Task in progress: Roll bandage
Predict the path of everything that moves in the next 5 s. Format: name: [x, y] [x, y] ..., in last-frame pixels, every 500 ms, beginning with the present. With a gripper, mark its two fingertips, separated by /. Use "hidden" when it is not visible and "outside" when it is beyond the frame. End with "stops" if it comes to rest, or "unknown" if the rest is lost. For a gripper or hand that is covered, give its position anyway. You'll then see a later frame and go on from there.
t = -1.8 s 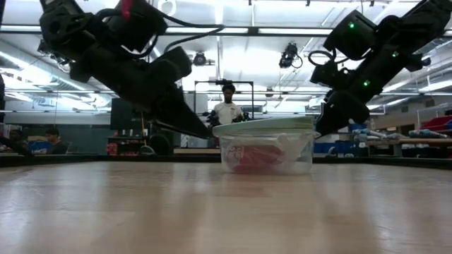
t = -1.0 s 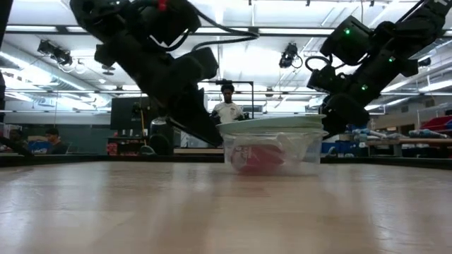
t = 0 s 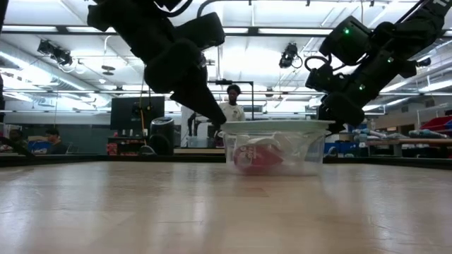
clear plastic container: [274, 152] [274, 152] [274, 152] [277, 152] [281, 152] [283, 152] [285, 152] [288, 152] [295, 152] [297, 152] [306, 152]
pale green lid: [277, 127] [276, 126] [276, 126] [277, 126] [278, 127] [279, 127] [282, 127] [287, 126] [296, 125] [299, 125] [307, 124]
bandage in red and clear wrapper: [266, 155] [266, 155] [266, 155] [269, 155] [273, 155] [275, 155] [278, 155] [281, 155] [286, 155] [289, 155] [296, 155]
robot's left gripper: [224, 121]/[225, 123] [229, 115]/[230, 116] [240, 103]/[242, 104] [245, 110]/[248, 110] [248, 140]/[250, 140] [248, 141]/[250, 142] [251, 139]/[253, 140] [253, 138]/[255, 138] [261, 131]/[263, 131] [263, 129]/[265, 129] [263, 128]/[265, 128]
robot's right gripper: [303, 145]/[303, 144] [310, 146]/[310, 145] [308, 109]/[308, 110] [288, 118]/[289, 120] [290, 138]/[290, 138] [286, 101]/[285, 103] [260, 53]/[260, 62] [277, 58]/[276, 63] [284, 23]/[284, 23] [286, 38]/[286, 38] [288, 33]/[288, 33]

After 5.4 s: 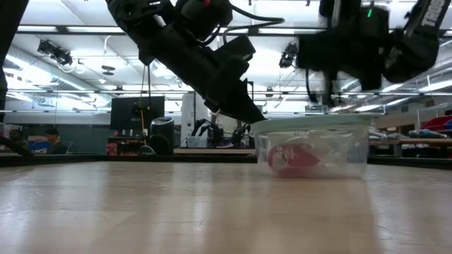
clear plastic container: [312, 152] [322, 152] [324, 151] [323, 151] [323, 151] [324, 151] [324, 152] [309, 152] [280, 152] [261, 152] [254, 152]
pale green lid: [312, 123] [320, 122] [320, 119] [322, 118] [322, 118] [323, 121] [324, 122] [309, 121] [279, 120] [258, 119] [251, 119]
bandage in red and clear wrapper: [302, 155] [313, 155] [314, 155] [314, 155] [314, 155] [316, 155] [316, 155] [300, 155] [271, 155] [253, 155] [246, 155]
robot's left gripper: [263, 127]/[265, 127] [264, 126]/[266, 126] [263, 127]/[266, 127] [264, 127]/[266, 126] [264, 127]/[266, 127] [268, 124]/[270, 123] [270, 122]/[272, 120] [269, 122]/[272, 121] [270, 121]/[273, 120] [277, 112]/[279, 110] [287, 70]/[290, 67]
robot's right gripper: [294, 38]/[294, 38] [317, 99]/[317, 99] [303, 28]/[303, 28] [334, 56]/[334, 56] [364, 113]/[364, 113] [374, 139]/[374, 139] [371, 156]/[371, 156] [351, 163]/[350, 161] [330, 150]/[326, 146] [314, 138]/[311, 136] [340, 150]/[333, 146]

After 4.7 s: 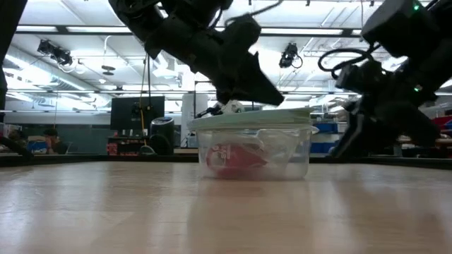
clear plastic container: [254, 152] [254, 152] [254, 152] [254, 152] [254, 152] [254, 152] [254, 152] [258, 151] [266, 152] [286, 150] [303, 147]
pale green lid: [251, 119] [251, 119] [251, 119] [251, 119] [251, 119] [251, 119] [251, 119] [252, 115] [261, 117] [280, 119] [301, 120]
bandage in red and clear wrapper: [246, 155] [246, 155] [246, 155] [246, 155] [246, 155] [246, 155] [246, 155] [250, 155] [258, 155] [276, 154] [293, 153]
robot's left gripper: [280, 104]/[283, 102] [292, 24]/[294, 18] [249, 66]/[251, 60] [235, 79]/[238, 74] [219, 89]/[222, 85] [219, 90]/[222, 86] [217, 97]/[220, 94] [215, 106]/[218, 102] [216, 105]/[219, 101] [218, 101]/[221, 97] [221, 97]/[223, 92]
robot's right gripper: [338, 161]/[334, 157] [338, 131]/[329, 126] [327, 85]/[316, 79] [317, 108]/[310, 96] [313, 109]/[306, 98] [305, 114]/[299, 104] [303, 110]/[303, 108] [304, 101]/[304, 100] [309, 103]/[309, 103] [334, 113]/[334, 113] [353, 133]/[347, 126]

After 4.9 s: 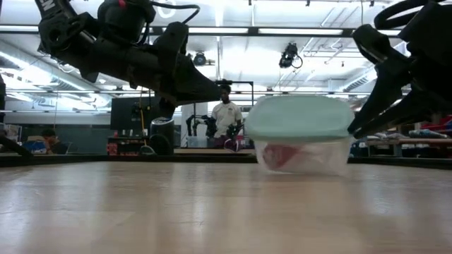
clear plastic container: [302, 146] [308, 152] [308, 152] [303, 152] [282, 151] [264, 151] [261, 151] [261, 151] [251, 151] [241, 151] [234, 151]
pale green lid: [299, 119] [305, 126] [305, 126] [300, 126] [280, 125] [261, 123] [259, 123] [259, 123] [248, 120] [236, 119] [230, 118]
bandage in red and clear wrapper: [291, 152] [303, 155] [303, 155] [298, 155] [276, 155] [257, 155] [256, 155] [256, 155] [245, 155] [235, 155] [231, 154]
robot's left gripper: [221, 97]/[223, 93] [228, 87]/[230, 82] [238, 90]/[240, 85] [238, 89]/[241, 84] [238, 90]/[240, 85] [237, 92]/[239, 87] [242, 80]/[244, 73] [229, 106]/[231, 101] [219, 120]/[221, 115] [220, 118]/[222, 112] [220, 101]/[221, 95]
robot's right gripper: [354, 136]/[350, 131] [353, 92]/[346, 83] [379, 122]/[378, 118] [362, 154]/[361, 150] [342, 156]/[340, 154] [337, 128]/[335, 129] [370, 156]/[364, 157] [341, 131]/[340, 129] [307, 121]/[306, 120] [292, 117]/[290, 117] [293, 120]/[292, 119]

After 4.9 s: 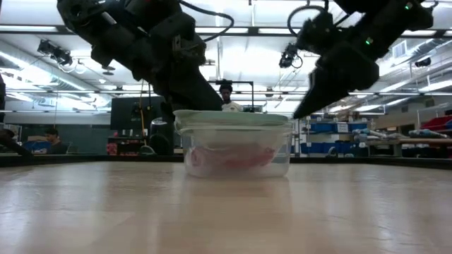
clear plastic container: [237, 151] [227, 151] [220, 150] [220, 150] [217, 150] [211, 146] [205, 136] [205, 144] [198, 149] [191, 149] [188, 149]
pale green lid: [232, 119] [223, 118] [215, 118] [215, 118] [213, 117] [207, 112] [197, 102] [203, 103] [196, 99] [189, 106] [186, 107]
bandage in red and clear wrapper: [232, 155] [226, 154] [220, 154] [220, 154] [218, 154] [214, 151] [213, 144] [211, 150] [202, 154] [196, 154] [193, 154]
robot's left gripper: [221, 111]/[223, 105] [203, 101]/[204, 95] [206, 72]/[207, 68] [179, 79]/[180, 75] [164, 128]/[166, 125] [165, 131]/[167, 128] [166, 129]/[168, 126] [169, 124]/[171, 120] [175, 117]/[177, 112] [174, 119]/[176, 115] [163, 132]/[167, 130]
robot's right gripper: [296, 120]/[295, 119] [278, 125]/[278, 124] [297, 134]/[297, 133] [308, 142]/[308, 141] [283, 128]/[283, 128] [265, 118]/[265, 119] [267, 110]/[267, 114] [273, 112]/[273, 116] [267, 101]/[266, 105] [256, 110]/[255, 113] [252, 111]/[252, 115]

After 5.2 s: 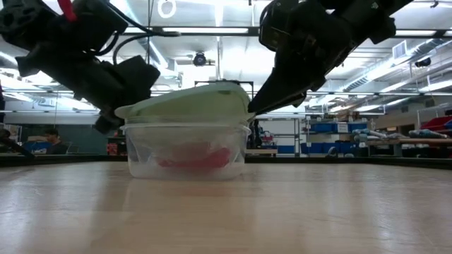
clear plastic container: [186, 149] [198, 149] [203, 150] [203, 150] [203, 150] [203, 150] [203, 150] [204, 149] [204, 149] [204, 148] [168, 146]
pale green lid: [184, 104] [195, 93] [218, 110] [218, 110] [213, 111] [211, 111] [212, 110] [236, 118] [276, 130] [316, 143] [331, 170]
bandage in red and clear wrapper: [193, 154] [205, 154] [208, 154] [208, 154] [208, 154] [208, 154] [208, 154] [208, 154] [209, 154] [210, 155] [178, 154]
robot's left gripper: [164, 135]/[168, 133] [171, 131]/[174, 128] [173, 129]/[176, 126] [172, 130]/[175, 127] [176, 124]/[179, 121] stops
robot's right gripper: [250, 111]/[250, 114] [243, 119]/[244, 120] [262, 138]/[263, 138] [311, 128]/[308, 128] [295, 103]/[288, 92] [294, 108]/[280, 86] [280, 134]/[267, 113] [275, 109]/[274, 107] [283, 63]/[282, 61] [351, 126]/[348, 125] [389, 143]/[371, 134]

